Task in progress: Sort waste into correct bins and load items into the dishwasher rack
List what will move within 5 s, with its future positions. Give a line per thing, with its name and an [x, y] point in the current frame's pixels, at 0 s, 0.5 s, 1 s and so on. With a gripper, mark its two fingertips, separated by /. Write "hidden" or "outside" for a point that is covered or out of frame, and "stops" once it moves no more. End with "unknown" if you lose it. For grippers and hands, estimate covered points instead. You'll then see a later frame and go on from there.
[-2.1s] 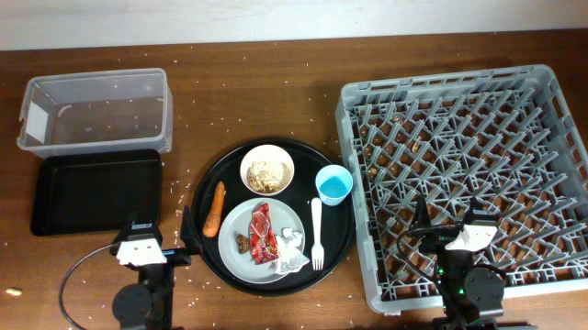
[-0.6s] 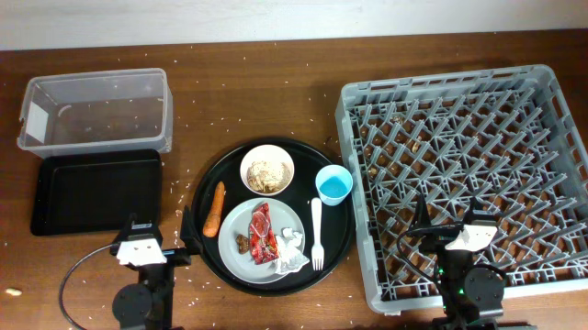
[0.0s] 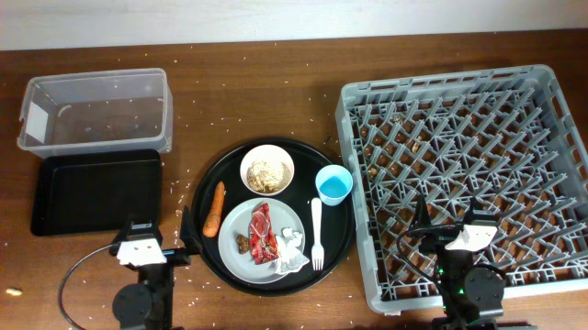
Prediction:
pale pink bowl: [267, 171] [267, 171] [267, 171] [267, 171] [267, 171] [267, 171] [264, 168] [233, 157] [171, 160] [109, 185] [108, 180]
rice and food scraps: [266, 176] [266, 176] [266, 176] [266, 176] [266, 176] [266, 176] [263, 174] [231, 163] [166, 166] [102, 193] [102, 199]
robot's left gripper: [136, 214]/[185, 208] [132, 214]/[182, 207] [126, 201]/[180, 198] [125, 109]/[178, 113] [198, 98]/[239, 110] [290, 159]/[302, 168] [287, 179]/[289, 180] [284, 166]/[284, 166] [144, 149]/[144, 149] [126, 169]/[126, 169] [107, 162]/[107, 162]
robot's right gripper: [422, 195]/[470, 199] [420, 196]/[468, 199] [429, 190]/[483, 184] [414, 155]/[467, 145] [395, 164]/[442, 157] stops

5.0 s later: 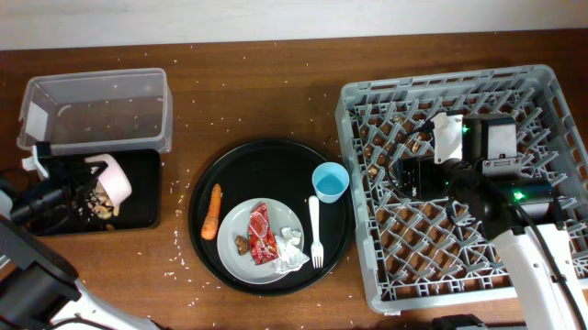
pale pink bowl: [109, 181] [97, 170] [90, 170] [106, 154] [159, 128] [219, 136] [252, 161] [258, 169] stops
robot's left gripper: [108, 164]/[108, 164] [87, 155]/[87, 155] [74, 157]/[74, 157] [110, 150]/[110, 150] [180, 116]/[180, 116] [259, 144]/[259, 144] [280, 177]/[280, 177] [267, 162]/[290, 178] [169, 151]/[217, 149] [191, 199]/[221, 197] [211, 211]/[229, 211]

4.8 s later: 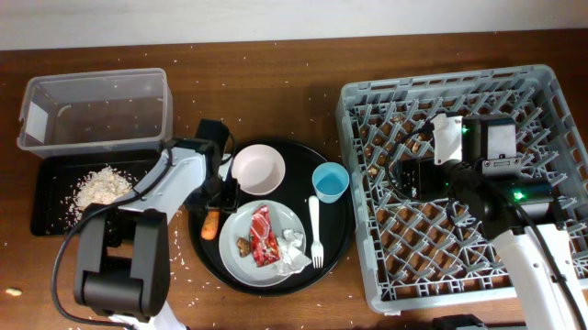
orange carrot: [212, 213] [202, 192] [148, 194] [121, 205] [126, 207] [126, 207] [126, 207] hidden [126, 207] stops
red wrapper: [264, 237] [264, 239] [265, 239] [265, 239] [265, 239] [265, 240] [264, 238] [224, 171] hidden hidden [107, 125]
crumpled white napkin: [292, 254] [293, 255] [293, 255] [293, 255] [293, 255] [293, 256] hidden [231, 131] [153, 72] [139, 124] hidden
robot's left gripper: [207, 209]/[233, 211] [215, 216]/[219, 216] [102, 181]/[106, 177] [109, 215]/[126, 192] [187, 172]/[219, 170] [270, 233]/[296, 252] [276, 239]/[280, 243] [279, 195]/[279, 195] [145, 77]/[146, 77] [121, 97]/[166, 94] [177, 190]/[212, 190]

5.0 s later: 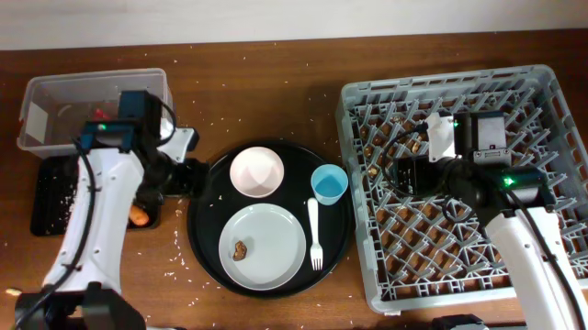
light grey plate: [263, 247] [267, 240] [270, 228] [234, 206] [141, 184] [50, 167] [42, 147] [35, 145] [199, 116] [304, 144] [305, 138]
brown food chunk: [240, 250] [245, 250] [248, 244] [228, 227] [168, 202] [84, 178] [67, 178] [141, 171] hidden hidden hidden
robot's left gripper: [177, 190]/[212, 190] [224, 224]/[241, 228] [234, 229]/[234, 229] [202, 193]/[202, 193] [99, 202]/[99, 202] [6, 190]/[6, 190] outside [1, 150]/[1, 150] [148, 122]/[148, 122] [261, 127]/[261, 127] [249, 116]/[276, 128]
robot's right gripper: [392, 171]/[437, 164] [392, 171]/[437, 164] [392, 171]/[437, 164] [392, 171]/[437, 164] [392, 170]/[437, 164] [392, 169]/[437, 162] [388, 171]/[431, 165] [387, 168]/[431, 162] [377, 158]/[418, 148] [329, 140]/[355, 124] [341, 132]/[341, 131]

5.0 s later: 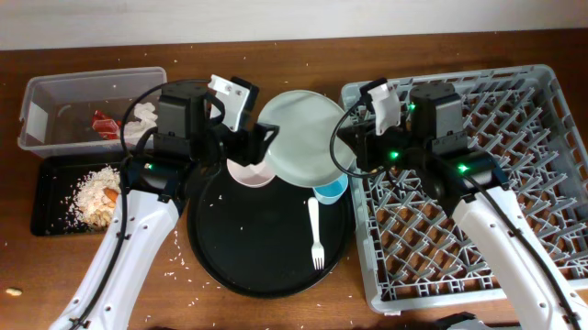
light grey plate: [305, 138] [411, 119] [451, 125] [450, 135] stops
blue cup: [329, 183] [329, 183] [329, 183] [329, 183] [329, 183] [329, 183] [321, 166] [302, 114] [298, 92] [296, 82] [288, 80]
robot's left gripper: [249, 116]/[276, 128] [207, 104]/[254, 115] [204, 101]/[252, 112] [204, 101]/[252, 112] [257, 128]/[292, 143] [310, 157]/[332, 178] [317, 165]/[317, 165] [286, 94]/[286, 94] [290, 82]/[290, 82] [284, 67]/[284, 67] [281, 67]/[281, 67]
robot's right gripper: [341, 132]/[341, 131] [453, 117]/[453, 117] [454, 125]/[483, 121] [448, 104]/[490, 98] [406, 112]/[446, 110] [433, 119]/[475, 121] [431, 120]/[474, 123] [386, 98]/[423, 95] [319, 99]/[339, 75] [309, 104]/[324, 81] [304, 104]/[313, 85]

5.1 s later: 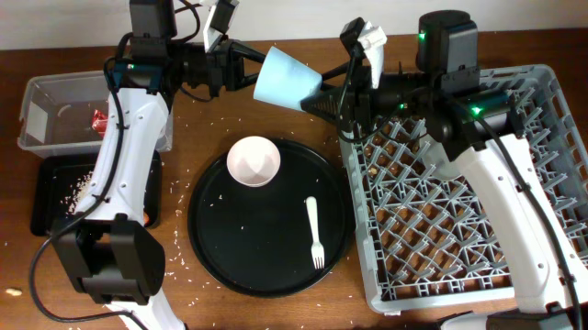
blue cup: [287, 80] [284, 75] [273, 74] [275, 73] [271, 72] [279, 125] [303, 232] [298, 251] [295, 262] [294, 260] [296, 257]
white plastic fork: [315, 234] [315, 234] [315, 234] [315, 234] [315, 234] [295, 243] [258, 257] [253, 246] [250, 239] stops
robot's left gripper: [281, 67]/[281, 67] [278, 65]/[278, 65] [282, 63]/[281, 67] [277, 63]/[277, 64] [277, 63]/[277, 64] [276, 56]/[276, 57] [290, 58]/[290, 58] [251, 106]/[267, 111] [238, 220]/[259, 224] [239, 262]/[265, 267] [257, 255]/[284, 267]
robot's right gripper: [304, 104]/[313, 86] [301, 97]/[310, 78] [296, 93]/[303, 75] [301, 93]/[309, 71] [292, 95]/[307, 58] [287, 90]/[310, 56] [288, 92]/[310, 60] [321, 127]/[360, 111] [362, 131]/[407, 123] stops

